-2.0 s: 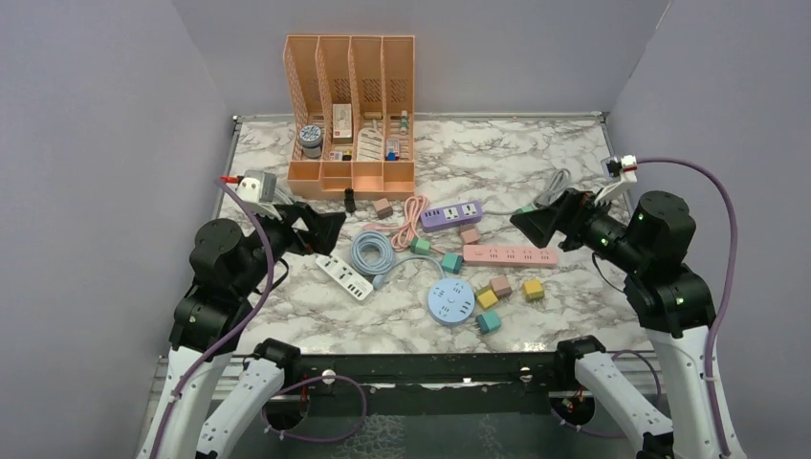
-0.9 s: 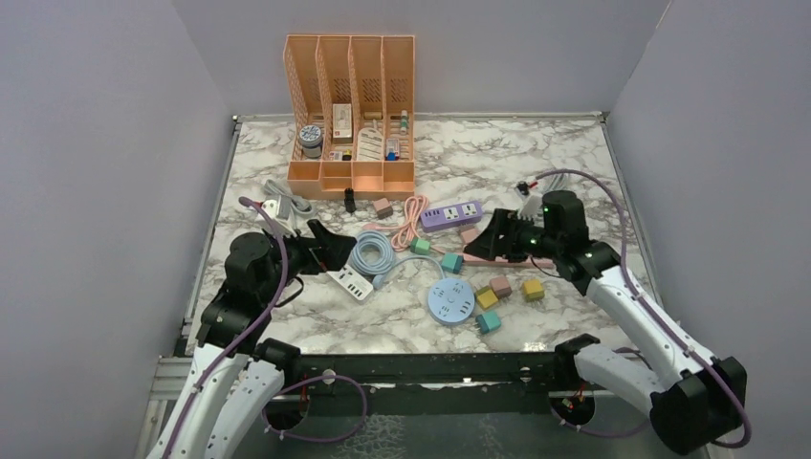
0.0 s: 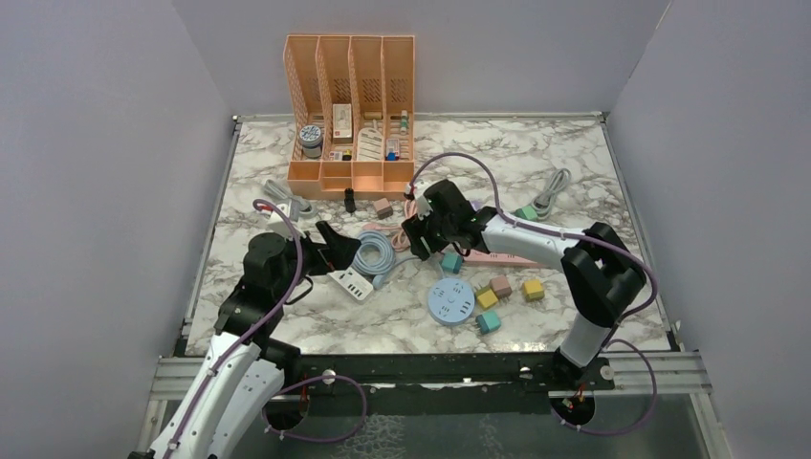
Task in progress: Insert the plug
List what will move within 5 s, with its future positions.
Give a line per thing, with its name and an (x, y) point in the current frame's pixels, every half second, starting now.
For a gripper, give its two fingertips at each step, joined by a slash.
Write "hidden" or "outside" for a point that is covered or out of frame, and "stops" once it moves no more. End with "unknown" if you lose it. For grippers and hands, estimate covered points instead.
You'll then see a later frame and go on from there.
green plug adapter: (421, 246) (421, 246) (421, 246) hidden (407, 259) (410, 274) (412, 273) (411, 257) (410, 234) (407, 227) (404, 226)
robot's left gripper: (329, 244)/(359, 240) (333, 243)/(363, 238) (339, 246)/(367, 243) (343, 247)/(370, 245) (375, 253)/(392, 258) (399, 266)/(404, 272) (407, 272)/(408, 275) (407, 251)/(409, 253) (405, 232)/(407, 233) (401, 226)/(403, 226) (398, 224)/(400, 224)
robot's right gripper: (412, 251)/(430, 236) (413, 245)/(420, 237) (413, 246)/(421, 237) (411, 235)/(418, 229) (406, 252)/(410, 247) (407, 272)/(408, 267) (408, 274)/(408, 267) (419, 264)/(419, 256) (410, 228)/(407, 225) (408, 230)/(407, 229) (401, 226)/(400, 225)

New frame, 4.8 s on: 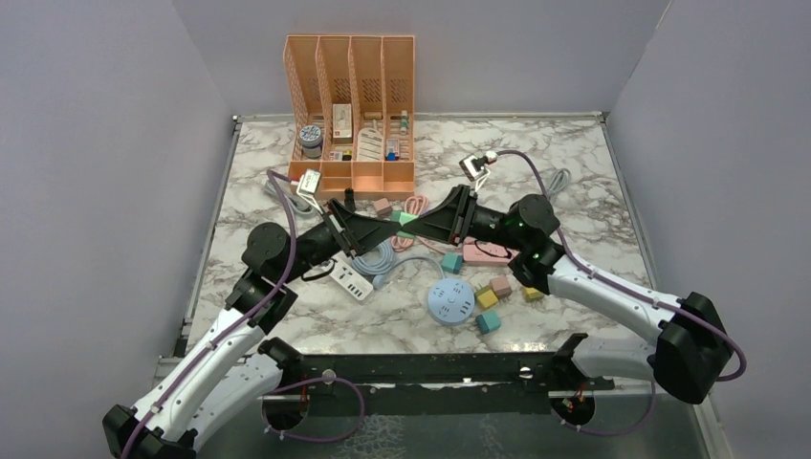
green plug adapter: (404, 226) hidden hidden hidden hidden hidden hidden hidden hidden hidden (495, 251)
robot's left gripper: (399, 225)/(401, 224) (384, 230)/(397, 229) (346, 247)/(372, 248) (333, 253)/(363, 255) stops
robot's right gripper: (403, 227)/(402, 226) (396, 220)/(399, 217) (437, 208)/(443, 199) (482, 235)/(485, 226) (497, 251)/(498, 241) (501, 253)/(501, 244) (497, 255)/(497, 246) (496, 256)/(495, 247) (496, 258)/(496, 249) (493, 266)/(494, 231) (474, 217)/(507, 191)

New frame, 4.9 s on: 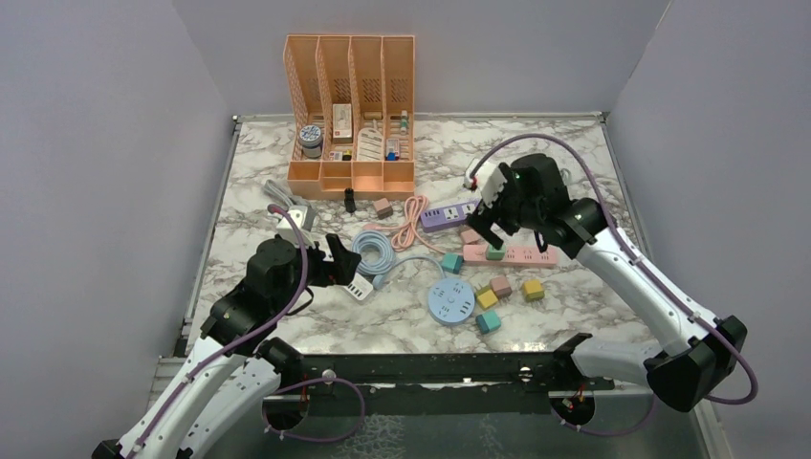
green plug adapter: hidden (526, 214) (526, 214) (526, 214) hidden hidden hidden (485, 218) (467, 238) (464, 245) (462, 254)
robot's left gripper: (326, 252)/(359, 255) (326, 254)/(359, 256) (324, 253)/(357, 254) (325, 254)/(357, 255) (325, 254)/(357, 255) (325, 254)/(357, 255) (344, 261)/(374, 262) (398, 238)/(418, 230) (446, 235)/(464, 224) (462, 247)/(470, 243) (463, 255)/(469, 253)
robot's right gripper: (478, 230)/(500, 196) (481, 208)/(521, 206) (514, 203)/(546, 221) (517, 208)/(545, 225) (520, 213)/(539, 225) (522, 219)/(537, 226) (517, 199)/(534, 202) (473, 232)/(484, 222) (462, 251)/(468, 236) (460, 256)/(466, 239) (459, 267)/(463, 248)

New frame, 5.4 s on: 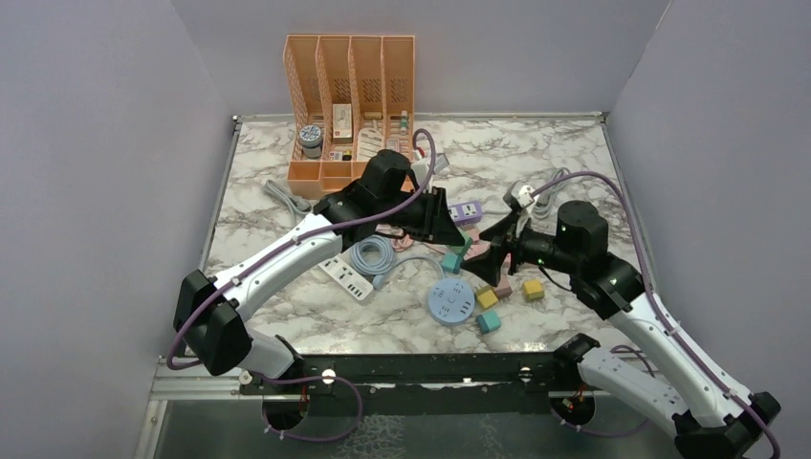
green plug adapter: (460, 246) (457, 228) (489, 246) (517, 260) hidden hidden hidden hidden hidden hidden hidden
robot's left gripper: (457, 238)/(463, 240) (449, 221)/(455, 227) (482, 246)/(484, 255) (526, 249)/(527, 259) (523, 253)/(522, 262) (518, 250)/(518, 259) stops
robot's right gripper: (462, 262)/(479, 235) (481, 221)/(512, 231) (524, 199)/(551, 222) (556, 215)/(573, 246) (557, 218)/(570, 248) (556, 222)/(569, 250) stops

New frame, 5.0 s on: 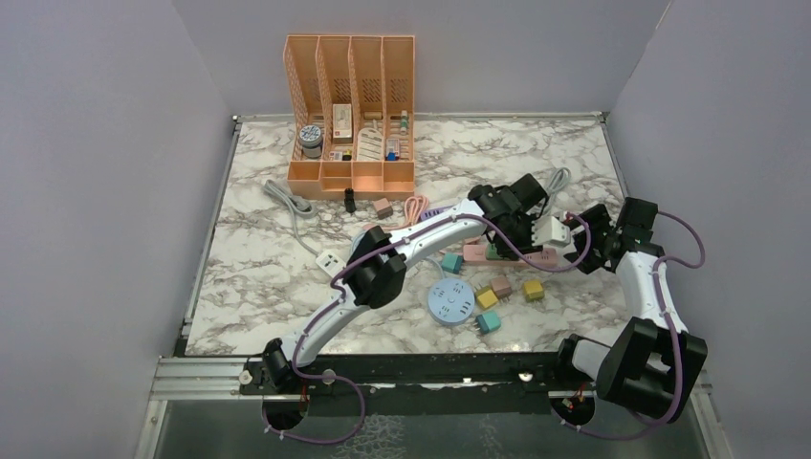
robot's left gripper: (512, 248)/(512, 256) (519, 230)/(520, 252) (513, 227)/(517, 245) (506, 216)/(517, 224) (510, 228)/(516, 233) (510, 240)/(512, 242) (510, 244)/(511, 244) (511, 247)/(511, 247) (510, 246)/(515, 254) (485, 225)/(498, 236) (423, 260)/(440, 272)
robot's right gripper: (554, 228)/(566, 254) (555, 228)/(567, 254) (538, 228)/(554, 246) (522, 237)/(533, 247) (519, 247)/(525, 252) (520, 246)/(524, 250) (521, 248)/(525, 251) (522, 252)/(525, 255) (527, 247)/(533, 252) (529, 250)/(546, 263) (527, 263)/(554, 290)

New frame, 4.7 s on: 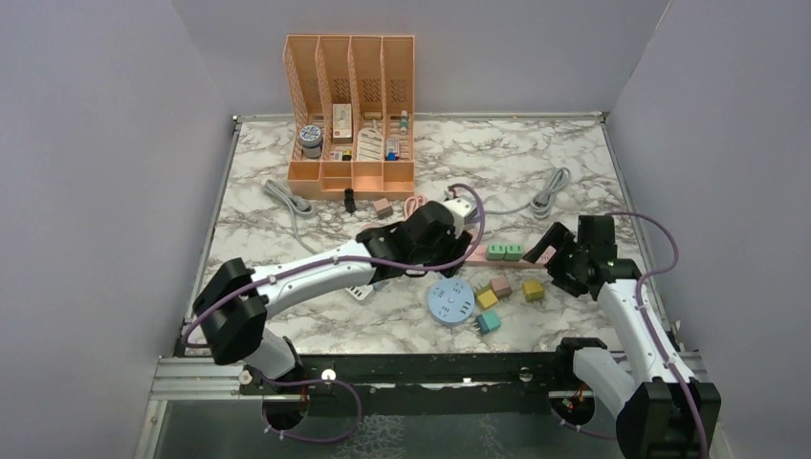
yellow plug adapter: (533, 290) (533, 290) (532, 289) (523, 286) (507, 280) (496, 272) (496, 267) (497, 265) (468, 261) (449, 264) (454, 271)
robot's left gripper: (447, 250)/(462, 262) (407, 260)/(426, 271) (393, 258)/(416, 270) (401, 253)/(434, 265) (439, 273)/(461, 281) (469, 288)/(489, 297) (490, 259)/(503, 265) (493, 260)/(501, 265) (465, 259)/(471, 266) (444, 259)/(447, 269) (456, 274)/(455, 284)
robot's right gripper: (526, 256)/(554, 280) (527, 273)/(549, 296) (526, 281)/(544, 299) (522, 278)/(536, 291) (498, 269)/(508, 278) (495, 261)/(503, 269) (494, 254)/(501, 263) (492, 252)/(503, 267) (496, 238)/(515, 256) (499, 239)/(519, 258) (504, 245)/(527, 265)

